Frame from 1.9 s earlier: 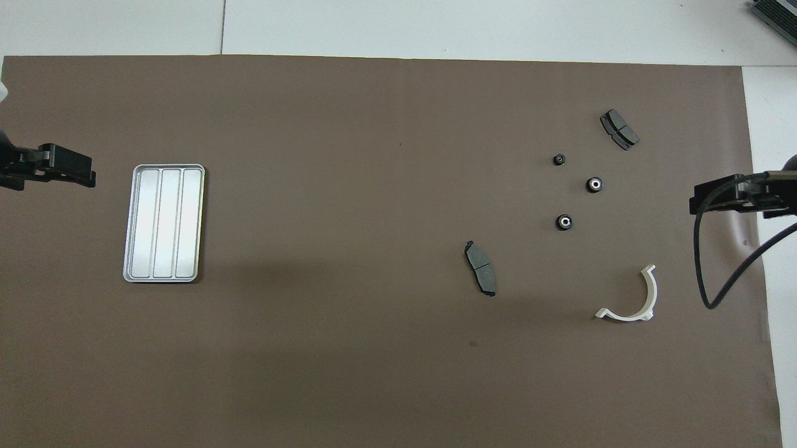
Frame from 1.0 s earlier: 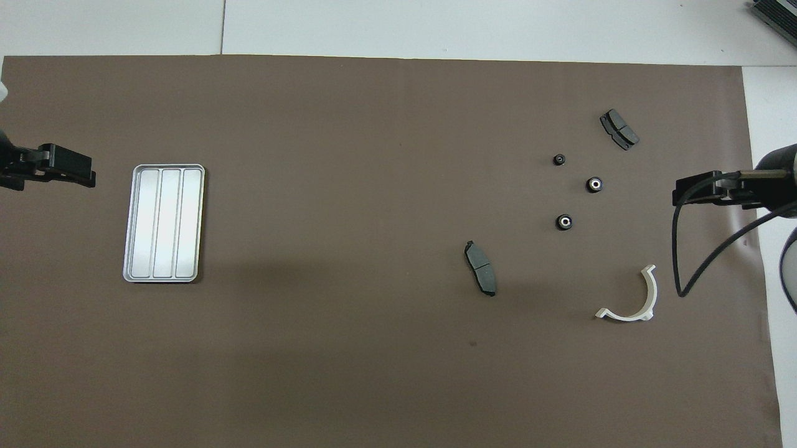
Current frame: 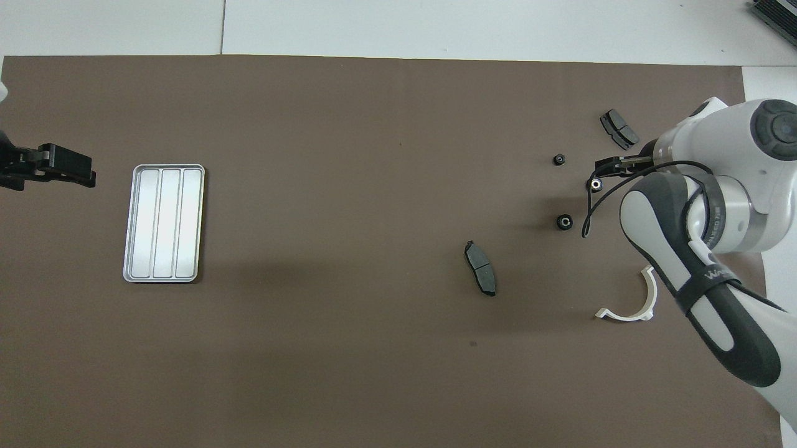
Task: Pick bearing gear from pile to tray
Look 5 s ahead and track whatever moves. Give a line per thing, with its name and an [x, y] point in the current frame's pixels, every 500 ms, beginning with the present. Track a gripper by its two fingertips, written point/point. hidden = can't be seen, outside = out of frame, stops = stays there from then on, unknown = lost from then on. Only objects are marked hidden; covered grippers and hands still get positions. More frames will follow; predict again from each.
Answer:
robot's right gripper: [649, 169]/[602, 171] [628, 171]/[585, 171] [619, 176]/[576, 176] [615, 182]/[574, 187] [613, 187]/[583, 191] [612, 189]/[587, 192] [610, 189]/[589, 191] [606, 189]/[592, 190] [604, 186]/[589, 187] [564, 190]/[547, 188] [476, 204]/[461, 201]

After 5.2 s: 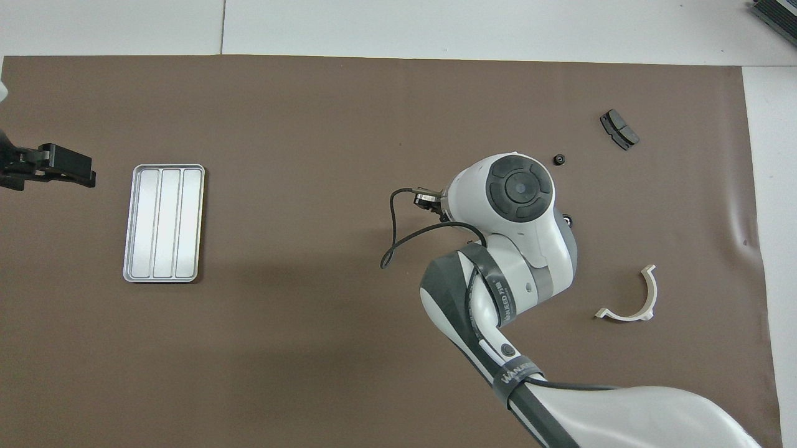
robot's left gripper: [86, 178]/[18, 181] [86, 178]/[18, 181] [95, 181]/[26, 183] [100, 182]/[31, 184] [226, 173]/[164, 184] [356, 190]/[303, 199] [404, 184]/[358, 192] [405, 194]/[362, 201] [411, 213]/[369, 219] [411, 218]/[371, 222] [410, 222]/[371, 226]
robot's right gripper: [452, 212]/[437, 208] [400, 238]/[386, 233] [403, 235]/[383, 228] [466, 202]/[425, 184] [579, 180]/[531, 176] [600, 199]/[557, 209] [588, 216]/[551, 225] [580, 221]/[553, 227] [579, 223]/[554, 229] [577, 225]/[555, 229] [573, 225]/[559, 228]

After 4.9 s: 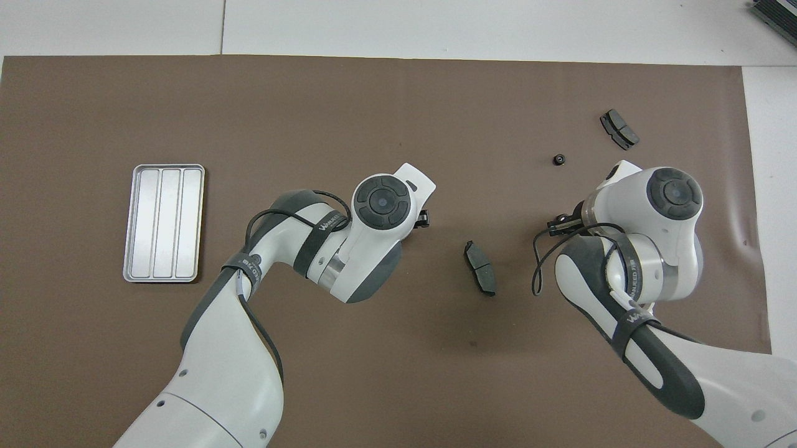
black bearing gear with silver centre: hidden hidden hidden hidden hidden hidden hidden [334, 149] [236, 151] [185, 171] [181, 189]
robot's left gripper: [410, 222]/[371, 226] [408, 222]/[373, 226] [407, 223]/[374, 226] [409, 225]/[379, 227] [409, 227]/[384, 230] [406, 228]/[388, 229] [403, 226]/[387, 228] [336, 173]/[319, 176] [213, 149]/[195, 150] [177, 183]/[160, 182] [194, 192]/[166, 191]
robot's right gripper: [573, 226]/[559, 229] [580, 212]/[564, 214] [583, 211]/[567, 212] [585, 210]/[569, 211] [585, 210]/[569, 211] [585, 210]/[569, 211] [583, 210]/[567, 211] [543, 217]/[526, 216] [447, 235]/[431, 232] [404, 246]/[390, 242] [408, 246]/[381, 237]

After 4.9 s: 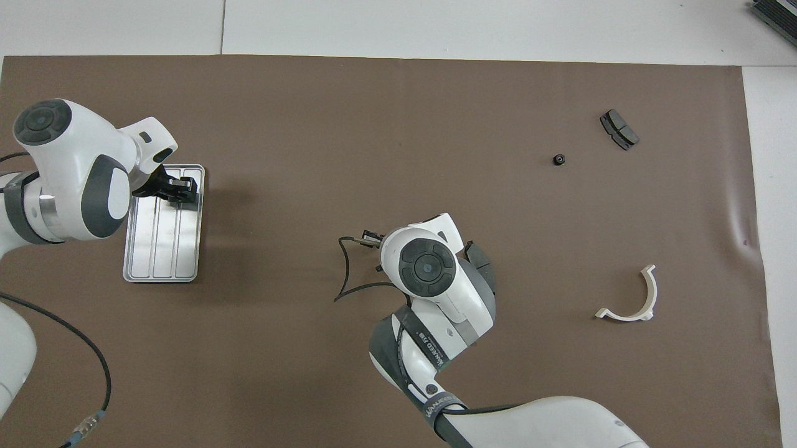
robot's left gripper: [189, 194]/[165, 193] [243, 165]/[214, 168] [362, 192]/[333, 195] [402, 219]/[374, 220] [403, 223]/[376, 224] [406, 233]/[380, 233] [405, 238]/[381, 238] [408, 241]/[385, 241] [405, 240]/[387, 240] stops
robot's right gripper: [404, 247]/[385, 241] [457, 221]/[414, 203] [563, 177]/[517, 166] [610, 143]/[565, 139] [585, 152]/[543, 154] [581, 159]/[551, 160] [575, 162]/[553, 162] stops

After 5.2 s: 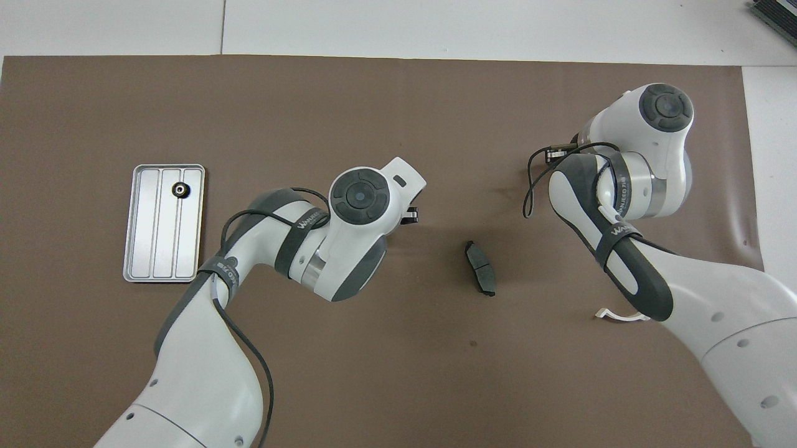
black bearing gear with silver centre: hidden [285, 159] [199, 183] [166, 221] [168, 225] [168, 225] hidden hidden [168, 225] stops
robot's left gripper: [393, 220]/[377, 221] [281, 169]/[264, 169] [181, 191]/[164, 189] [165, 224]/[149, 221] [174, 225]/[149, 220] [206, 208]/[177, 202] [289, 188]/[260, 189] [366, 182]/[342, 184] [394, 206]/[371, 206] [393, 227]/[371, 226] [395, 237]/[374, 236]
robot's right gripper: [570, 164]/[557, 165] [568, 164]/[558, 164] [568, 162]/[557, 162] [505, 179]/[494, 177] [395, 218]/[384, 215] [392, 242]/[380, 238] [428, 226]/[387, 212] [512, 182]/[466, 167] [607, 161]/[554, 150] [701, 182]/[640, 174] [736, 206]/[671, 199]

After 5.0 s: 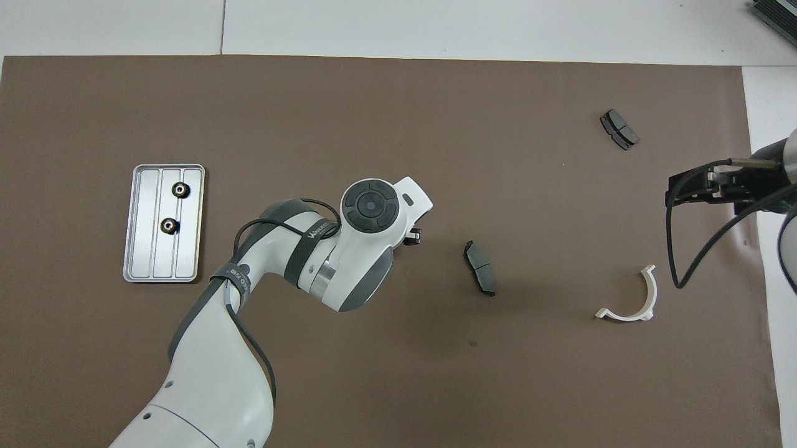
small black bearing gear: hidden hidden hidden hidden hidden [165, 196] [150, 228] [147, 234] stops
robot's left gripper: [395, 238]/[374, 236] [393, 238]/[376, 236] [391, 238]/[379, 237] [380, 222]/[369, 222] [243, 168]/[230, 167] [148, 204]/[136, 202] [145, 230]/[133, 226] [150, 225]/[112, 214] [106, 194]/[59, 182] [53, 198]/outside [54, 194]/outside
robot's right gripper: [736, 206]/[671, 199] [757, 211]/[692, 205] [746, 211]/[680, 207] [748, 211]/[681, 208] [752, 213]/[685, 209] [751, 214]/[684, 210] [750, 214]/[683, 210] [760, 215]/[691, 211] stops

